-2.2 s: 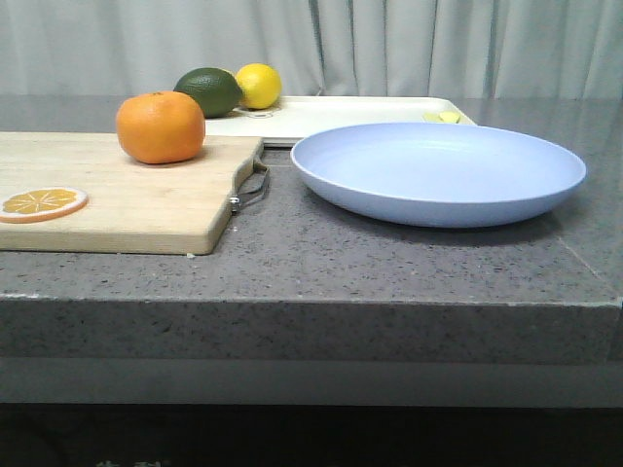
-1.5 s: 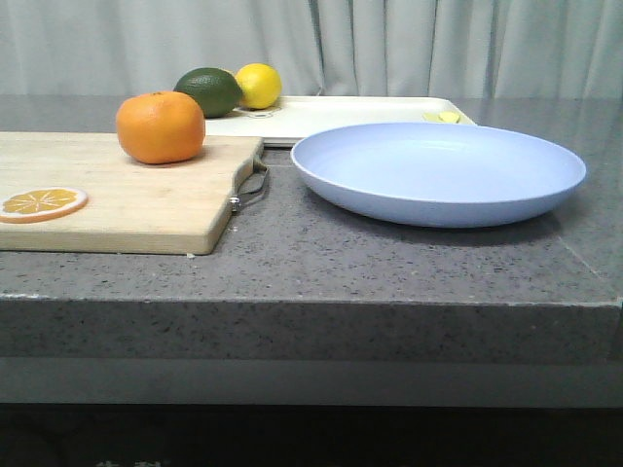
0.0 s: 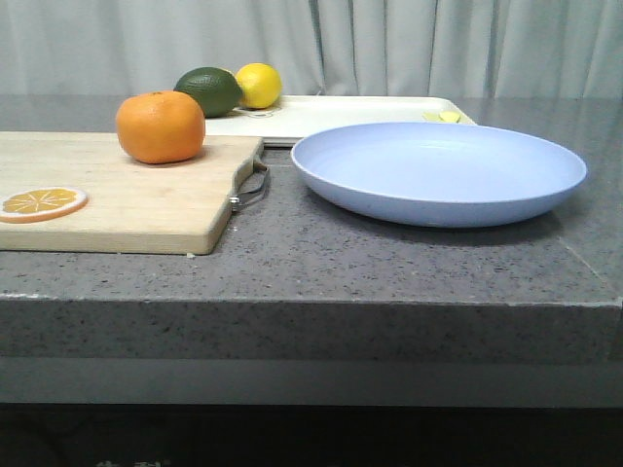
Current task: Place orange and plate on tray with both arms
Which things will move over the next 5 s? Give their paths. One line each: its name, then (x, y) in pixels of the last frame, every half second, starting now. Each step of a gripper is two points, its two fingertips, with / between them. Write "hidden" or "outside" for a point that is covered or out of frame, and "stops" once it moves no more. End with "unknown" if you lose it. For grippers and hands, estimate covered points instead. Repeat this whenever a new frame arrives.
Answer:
whole orange: (161, 127) (161, 127) (161, 127) (161, 127) (161, 127) (174, 114) (192, 97) (209, 80) (311, 51) (401, 110) (427, 149)
robot's left gripper: outside outside outside outside (95, 27)/(154, 34) (151, 97)/(207, 107) (161, 129)/(209, 139) (190, 102)/(238, 111) (312, 50)/(364, 58) (401, 106)/(457, 119) (422, 128)/(486, 146)

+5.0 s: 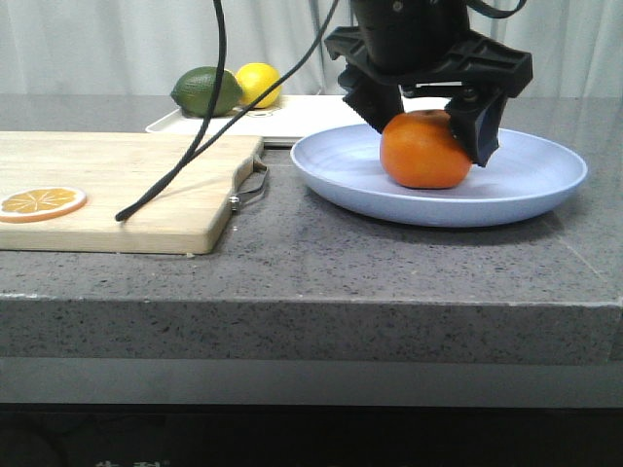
whole orange: (427, 149) (427, 149) (427, 149) (427, 149) (427, 149) (427, 149) (427, 149) (424, 149) (410, 135) (388, 98) (365, 62)
light blue plate: (439, 173) (439, 173) (439, 173) (439, 173) (439, 173) (439, 173) (439, 173) (435, 172) (417, 154) (388, 111) (358, 67)
robot's left gripper: (422, 128)/(486, 146) (417, 72)/(495, 83) outside outside outside outside outside stops
robot's right gripper: outside outside outside outside outside outside (541, 141)/(592, 178) (556, 159)/(566, 166) (556, 158)/(562, 162) (552, 153)/(557, 157) (504, 68)/(509, 72)

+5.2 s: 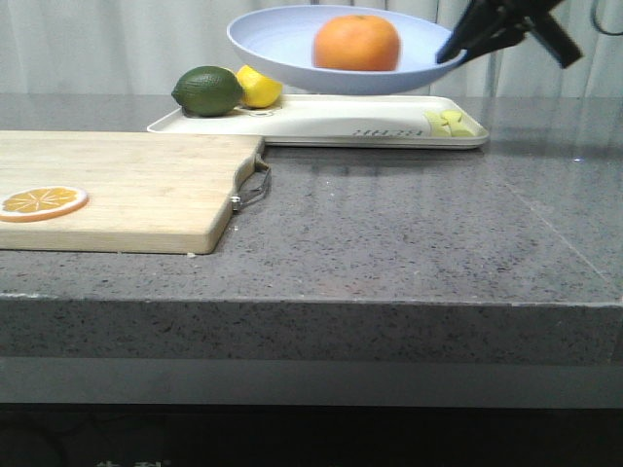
whole orange: (356, 48) (321, 61) (323, 104) stops
light blue plate: (346, 50) (324, 61) (334, 110) stops
robot's right gripper: (462, 58)/(466, 62) (419, 77)/(423, 81) (422, 93)/(439, 109) (429, 60)/(456, 83) outside outside outside outside outside outside outside

